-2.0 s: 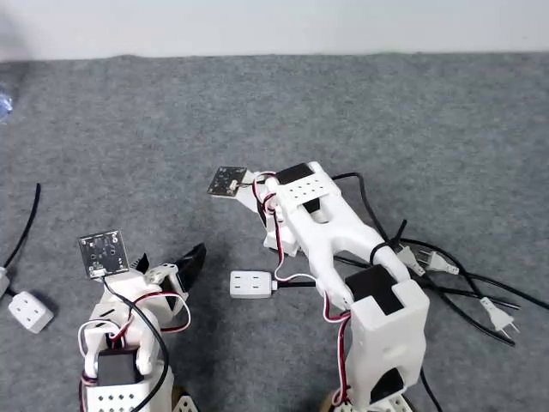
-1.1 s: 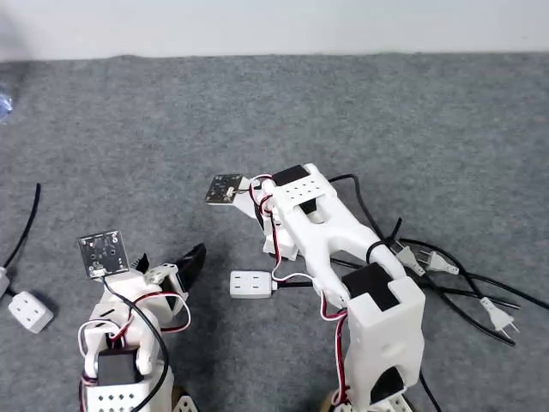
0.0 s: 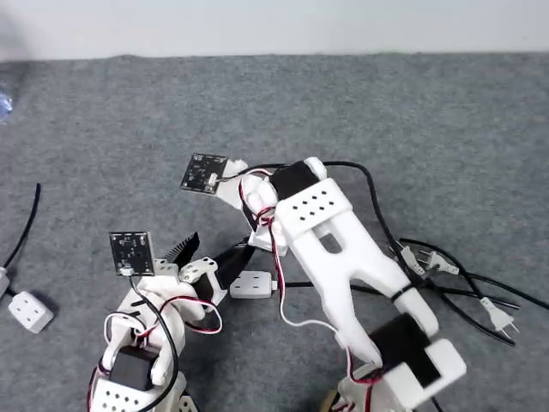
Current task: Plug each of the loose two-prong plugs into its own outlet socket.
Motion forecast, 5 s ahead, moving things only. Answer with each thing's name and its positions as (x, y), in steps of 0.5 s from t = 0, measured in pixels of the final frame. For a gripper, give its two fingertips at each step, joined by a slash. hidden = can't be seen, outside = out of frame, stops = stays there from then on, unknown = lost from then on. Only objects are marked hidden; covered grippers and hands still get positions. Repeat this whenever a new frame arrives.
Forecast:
white outlet socket with black cord: (259, 284) (259, 284) (259, 284) (259, 284) (259, 284) (259, 284) (259, 284) (259, 284) (252, 287) (244, 290) (236, 294)
left gripper: (196, 233)/(252, 241) (191, 230)/(245, 239) (190, 228)/(243, 236) (189, 229)/(242, 236) (186, 229)/(240, 236) (116, 247)/(166, 225) (88, 267)/(138, 232) stops
right gripper: (266, 235)/(276, 243) (258, 236)/(269, 244) (257, 237)/(268, 244) (257, 240)/(268, 247) (257, 242)/(268, 250) (249, 251)/(261, 257) (241, 268)/(254, 272) (239, 273)/(252, 277) (232, 276)/(245, 280) (223, 280)/(237, 283) (214, 284)/(228, 286)

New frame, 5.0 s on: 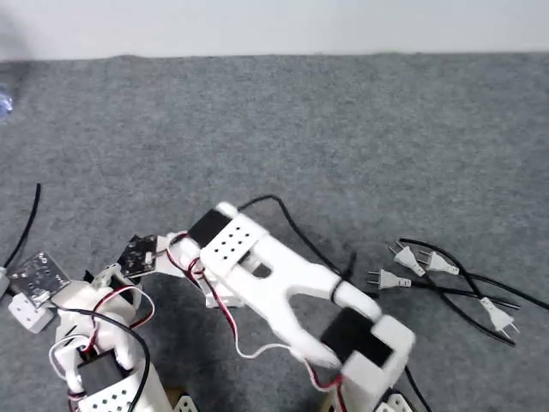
white outlet socket with black cord: (236, 294) (251, 290) (255, 290) (255, 290) (255, 290) (255, 290) (255, 290) (257, 289) (254, 267) (235, 225) (210, 197)
white two-prong plug with black cord: hidden (233, 276) (233, 276) (233, 276) (233, 276) (233, 276) (235, 274) (248, 268) (259, 243) (237, 203) (197, 175)
left gripper: (87, 270)/(136, 235) (87, 270)/(136, 235) (83, 277)/(134, 246) (123, 267)/(173, 261) (174, 254)/(223, 275) (208, 252)/(254, 296) (223, 263)/(254, 314) (241, 269)/(249, 310) (241, 257)/(239, 286) (219, 218)/(221, 243) (192, 193)/(204, 205)
right gripper: (214, 284)/(228, 286) (279, 158)/(306, 123) (365, 194)/(398, 167) (377, 226)/(413, 208) (372, 246)/(409, 235) (369, 257)/(407, 251) stops

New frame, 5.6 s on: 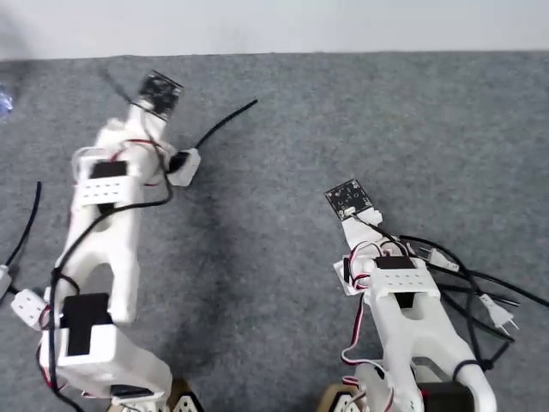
white two-prong plug with black cord: (148, 141) (145, 147) (142, 154) (139, 159) stops
white outlet socket with black cord: (29, 306) (29, 306) (29, 306) (29, 306) (29, 306) (29, 306) (30, 302) (35, 284) (46, 259) (94, 246) (175, 241)
white outlet socket with black cord: (4, 271) (4, 271) (4, 271) (4, 271) (4, 271) (4, 271) (9, 271) (34, 267) (49, 265) stops
left gripper: (159, 163)/(184, 160) (105, 217)/(136, 211) (51, 270)/(88, 263) (8, 313)/(50, 304) (7, 313)/(51, 298) (5, 313)/(52, 293) (7, 309)/(55, 287) (21, 290)/(67, 278) (29, 264)/(69, 251) (78, 248)/(114, 234) (160, 239)/(194, 238)

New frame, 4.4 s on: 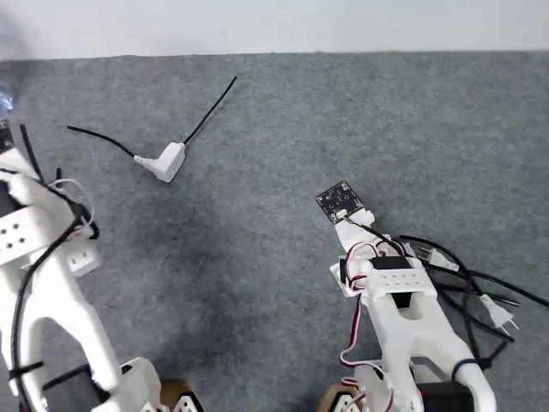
white outlet socket with black cord: (75, 249) (166, 236) (215, 258) (255, 274) (255, 266) (255, 277) (254, 288) stops
left gripper: (60, 251)/(96, 234) (150, 236)/(188, 232) (202, 251)/(220, 264) (244, 261)/(247, 288) (248, 254)/(255, 282) (245, 263)/(255, 300) (243, 271)/(256, 317) (187, 268)/(223, 291) (131, 264)/(191, 265) (132, 262)/(194, 262) (133, 260)/(197, 258)
right gripper: (366, 257)/(404, 247) (366, 257)/(404, 247) (386, 249)/(425, 238) (401, 242)/(443, 230) (401, 242)/(442, 230) (400, 242)/(441, 230) (398, 242)/(439, 229) (418, 243)/(458, 229) (437, 245)/(478, 228) (455, 271)/(493, 253) (472, 297)/(507, 278)

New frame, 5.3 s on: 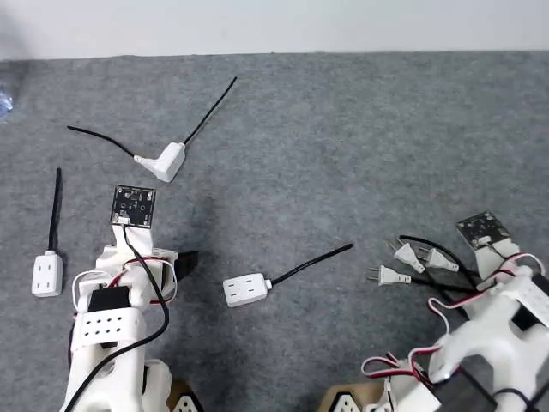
white two-prong plug with black cord: (489, 304) (489, 304) (490, 302) (477, 286) (454, 262) (429, 238) (395, 219) (361, 200) (354, 224) stops
right gripper: (483, 313)/(516, 294) (484, 316)/(515, 297) (487, 315)/(507, 303) (474, 298)/(488, 291) (449, 272)/(464, 267) (422, 246)/(437, 244) (386, 221)/(399, 225) (350, 196)/(362, 206) (368, 221)/(393, 221) (385, 234)/(413, 211) (369, 239)/(391, 218)

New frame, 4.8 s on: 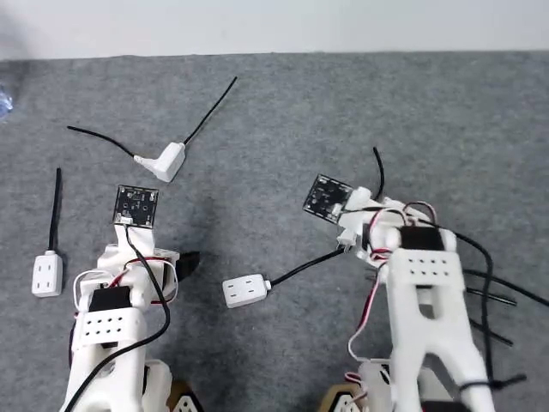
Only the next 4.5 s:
white two-prong plug with black cord: (353, 226) (353, 226) (340, 220) (327, 215) (323, 215) (303, 215) (305, 210) (307, 209) (299, 209) (300, 207)
left gripper: (136, 259)/(200, 256) (136, 259)/(200, 256) (136, 259)/(200, 256) (136, 259)/(200, 256) (142, 262)/(205, 260) (142, 262)/(206, 261) (142, 262)/(206, 262) (90, 289)/(152, 275) (74, 306)/(133, 290) (73, 309)/(132, 294)
right gripper: (377, 240)/(397, 210) (357, 238)/(382, 230) (340, 226)/(359, 224) (323, 215)/(336, 218) (320, 218)/(333, 220) (296, 219)/(310, 221) (295, 217)/(309, 219) (297, 218)/(310, 214) (289, 218)/(301, 212) (290, 216)/(302, 210)

